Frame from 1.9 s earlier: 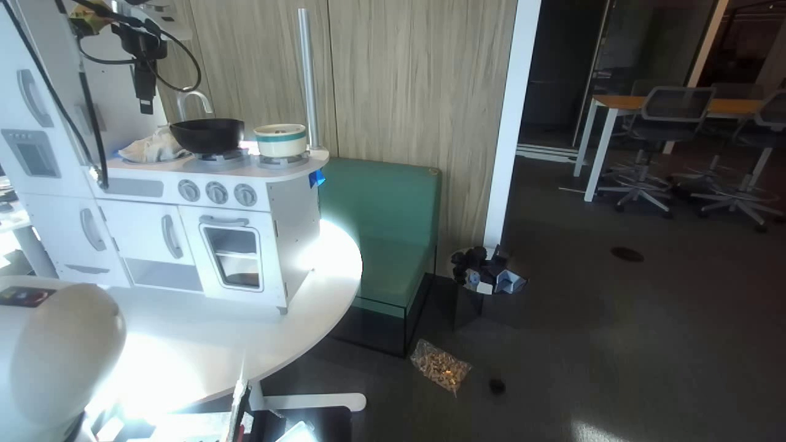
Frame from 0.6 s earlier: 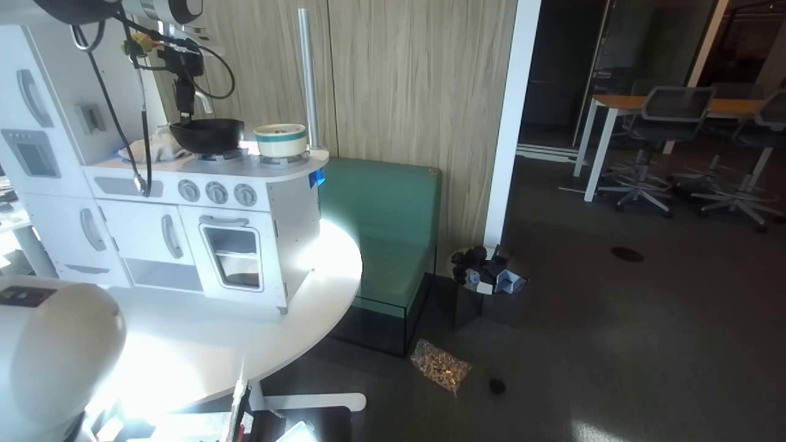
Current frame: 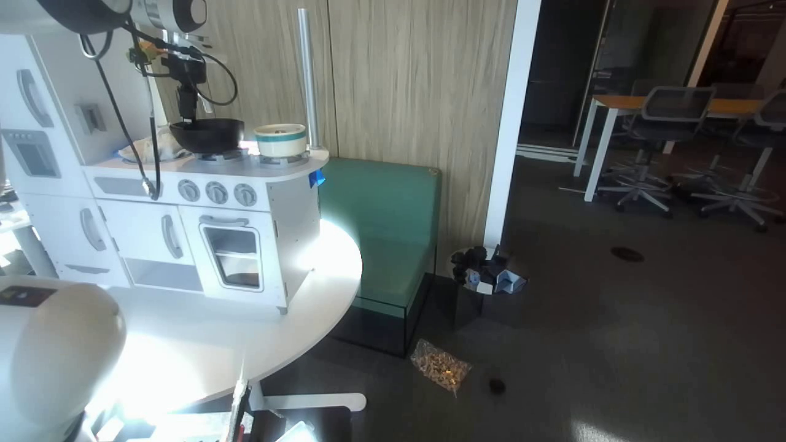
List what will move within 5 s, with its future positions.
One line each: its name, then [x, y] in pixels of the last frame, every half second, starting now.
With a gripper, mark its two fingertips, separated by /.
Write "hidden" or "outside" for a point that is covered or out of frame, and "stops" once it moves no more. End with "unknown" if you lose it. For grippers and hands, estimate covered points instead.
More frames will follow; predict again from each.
metal spoon: [200, 128] [200, 128] [200, 128] [200, 128] [200, 127] [201, 108] [213, 74] [239, 65] [255, 83] [260, 106] [261, 118]
gripper: [191, 133]/[193, 122] [188, 134]/[190, 123] [188, 135]/[190, 125] [189, 141]/[190, 134] [189, 140]/[189, 138] [177, 115]/[177, 113] [187, 66]/[189, 63] [217, 50]/[220, 47] [237, 69]/[241, 65] [244, 95]/[249, 92] [247, 110]/[251, 107]

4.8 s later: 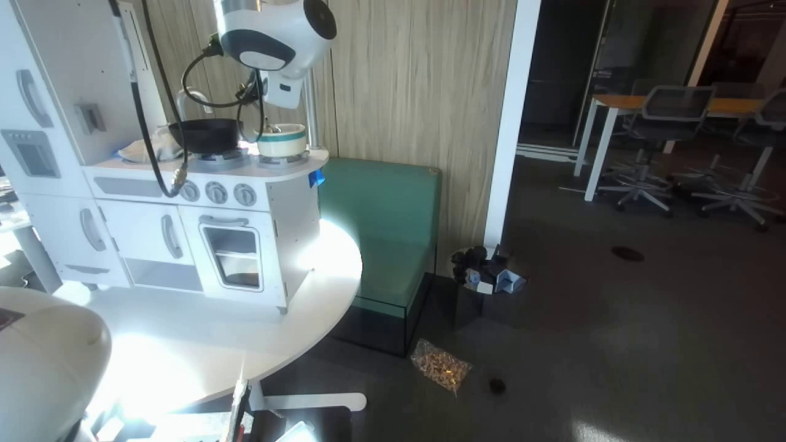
gripper: [245, 106]/[250, 103] [255, 114]/[259, 111] [251, 106]/[255, 102] [233, 104]/[237, 100] [231, 97]/[234, 93] [246, 91]/[250, 87] [252, 103]/[256, 100] [246, 109]/[250, 106] [250, 111]/[255, 108] [252, 113]/[257, 110] [232, 109]/[237, 106]

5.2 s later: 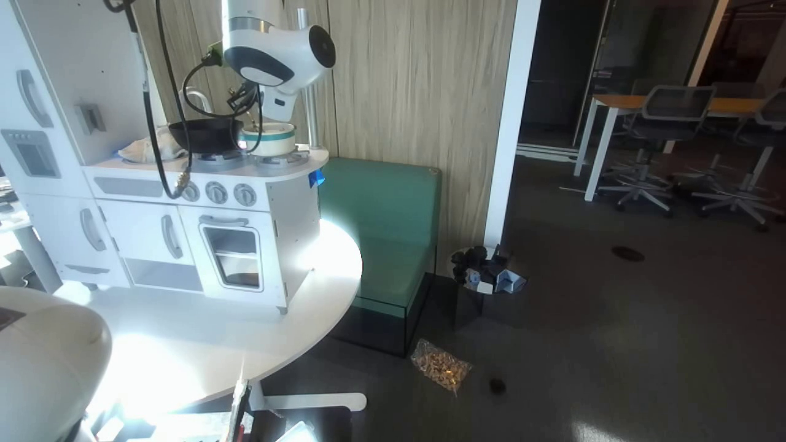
metal spoon: [255, 126] [268, 120] [270, 128] [265, 122] [263, 115] [263, 125] [259, 126] [242, 104] [197, 89] [141, 90] [120, 112]
gripper: [233, 109]/[237, 106] [248, 103]/[252, 100] [250, 113]/[255, 110] [246, 107]/[251, 105] [244, 91]/[249, 87] [245, 107]/[250, 104] [240, 106]/[245, 103] [224, 86]/[229, 82] [172, 72]/[175, 68] [92, 65]/[94, 60] [89, 97]/[89, 92]

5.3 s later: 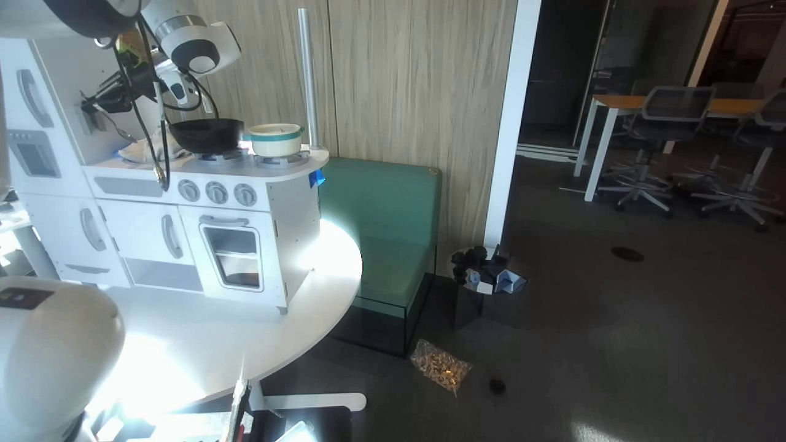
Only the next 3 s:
metal spoon: [119, 130] [123, 142] [125, 148] [123, 155] [128, 157] stops
gripper: [87, 114]/[87, 110] [98, 129]/[98, 125] [107, 137]/[107, 134] [111, 143]/[111, 138] [106, 124]/[99, 112] [79, 67]/[64, 57] [106, 41]/[86, 35]

